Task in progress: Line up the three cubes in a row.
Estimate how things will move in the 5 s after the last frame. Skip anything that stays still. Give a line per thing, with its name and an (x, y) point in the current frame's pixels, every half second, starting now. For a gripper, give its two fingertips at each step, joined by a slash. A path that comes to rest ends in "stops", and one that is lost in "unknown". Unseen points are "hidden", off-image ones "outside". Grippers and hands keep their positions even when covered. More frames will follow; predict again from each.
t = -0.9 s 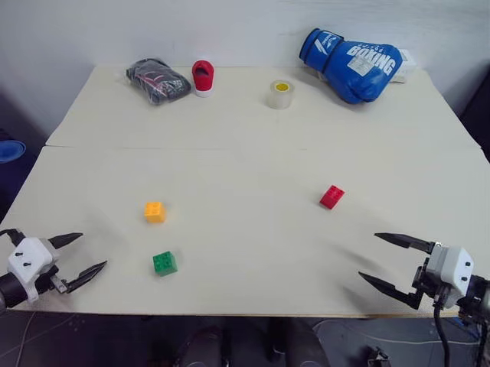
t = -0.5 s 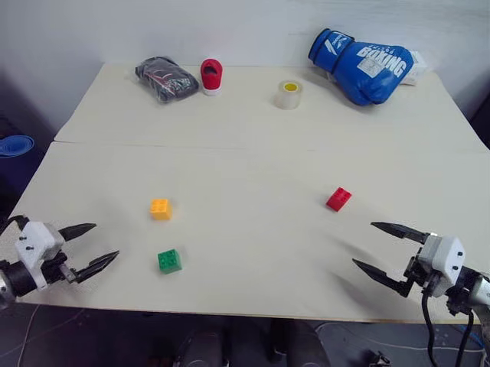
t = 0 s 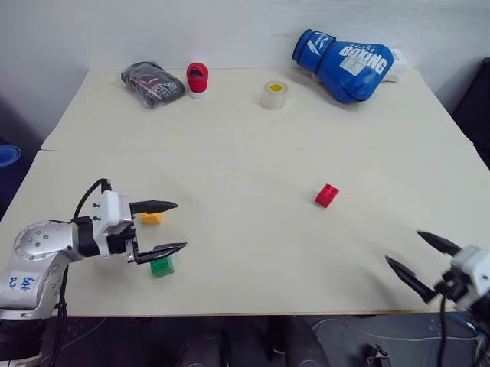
red toy brick: (327, 195) (333, 196) (318, 218) (300, 234) (292, 234) (293, 234) (292, 233) (298, 234) stops
green toy brick: (162, 266) (165, 263) (165, 264) (166, 263) (164, 264) (166, 263) (165, 263) (189, 252) (233, 236) (245, 233) (246, 233)
yellow toy brick: (152, 214) (156, 212) (155, 212) (156, 211) (155, 212) (157, 211) (156, 211) (163, 208) hidden hidden hidden
left gripper: (178, 206)/(188, 244) (184, 197)/(192, 237) (185, 200)/(194, 240) (183, 204)/(193, 242) (146, 216)/(160, 252) (99, 251)/(118, 280) (154, 247)/(168, 277) (190, 241)/(202, 263) (236, 229)/(239, 248) (250, 226)/(251, 245) (215, 228)/(222, 249)
right gripper: (416, 232)/(384, 255) (348, 180)/(328, 203) (309, 208)/(305, 226) (285, 227)/(287, 244) (288, 208)/(291, 244) (317, 226)/(320, 271) (326, 233)/(327, 279) (340, 230)/(336, 275) (354, 232)/(344, 276) (354, 231)/(341, 273) (347, 226)/(334, 268)

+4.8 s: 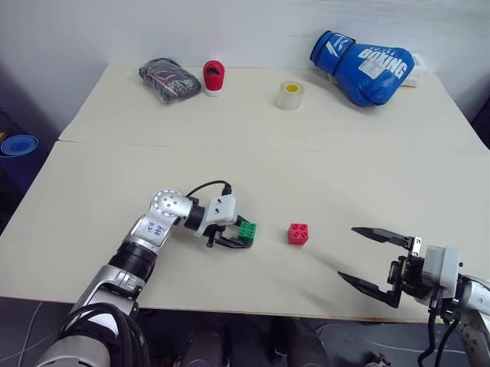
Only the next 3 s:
yellow toy brick: hidden hidden (172, 198) (179, 199) (186, 201) (191, 221) (197, 226)
left gripper: (251, 225)/(251, 246) (161, 233)/(179, 253) (64, 248)/(101, 258) (116, 225)/(139, 238) (168, 202)/(178, 218) (194, 212)/(193, 231) (199, 215)/(196, 238)
right gripper: (351, 229)/(337, 271) (342, 221)/(329, 263) (334, 219)/(321, 262) (334, 227)/(322, 269) (335, 235)/(323, 276) (339, 231)/(328, 273) (342, 221)/(329, 265)

